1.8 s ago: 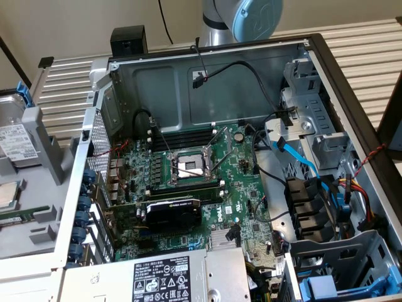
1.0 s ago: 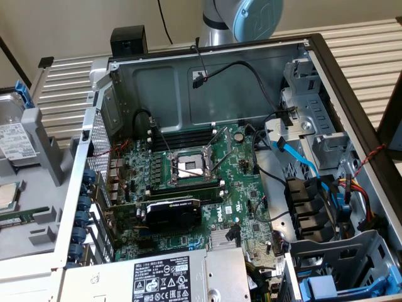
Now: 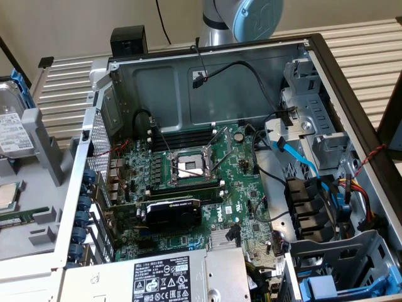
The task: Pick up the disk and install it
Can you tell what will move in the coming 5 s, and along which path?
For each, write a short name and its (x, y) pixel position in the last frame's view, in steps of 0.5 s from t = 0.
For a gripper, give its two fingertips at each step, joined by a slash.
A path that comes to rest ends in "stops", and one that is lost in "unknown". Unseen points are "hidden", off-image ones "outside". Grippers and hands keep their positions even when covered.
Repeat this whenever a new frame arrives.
hard disk in blue caddy: (8, 117) (5, 107) (3, 96) (1, 86) (1, 76) (2, 66) (3, 61) (4, 55) (6, 50) (7, 45) (9, 36)

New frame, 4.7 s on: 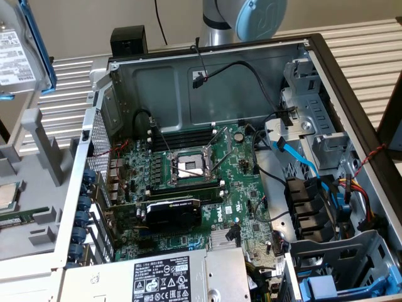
hard disk in blue caddy: (8, 43) (10, 31) (13, 20) (19, 13) (24, 5) (32, 3) (40, 4) (51, 9) (58, 13) (66, 16) (77, 20)

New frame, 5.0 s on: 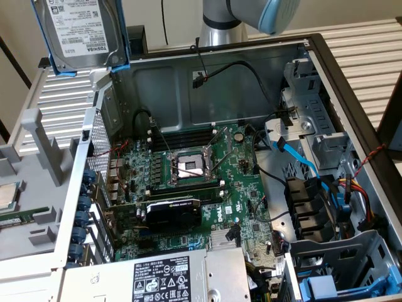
hard disk in blue caddy: (77, 20) (88, 23) (98, 27) (109, 31) (122, 34) (137, 36) (151, 39) (161, 41) (175, 44) (191, 47) (208, 50)

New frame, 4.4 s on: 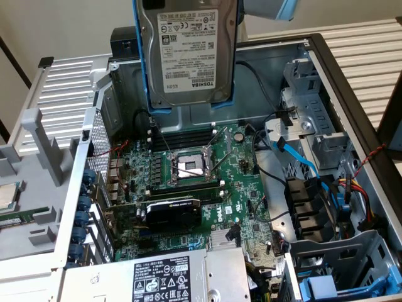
hard disk in blue caddy: (188, 47) (205, 50) (222, 53) (238, 56) (255, 59) (267, 62) (276, 65) (287, 66) (298, 69) (308, 74) (317, 84)
black robot gripper: outside outside outside outside outside outside outside outside outside (313, 6)/(308, 1) (324, 16)/(318, 7)

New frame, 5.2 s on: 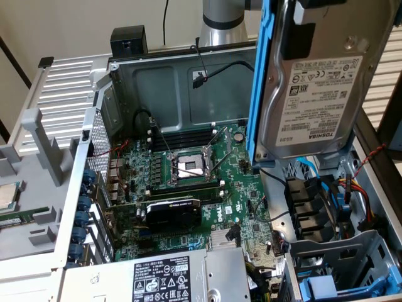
hard disk in blue caddy: (321, 88) (333, 98) (344, 109) (354, 119) (360, 129) (364, 143) (367, 160) (369, 182) (371, 192) (373, 195) (375, 197)
black robot gripper: (328, 20)/(322, 9) (346, 32)/(339, 19) (364, 44)/(355, 30) (378, 57)/(368, 42) (386, 71)/(376, 55) (391, 91)/(380, 75) (393, 118)/(382, 99) (395, 147)/(384, 127) (397, 161)/(385, 141) (398, 164)/(386, 144) (399, 168)/(387, 148)

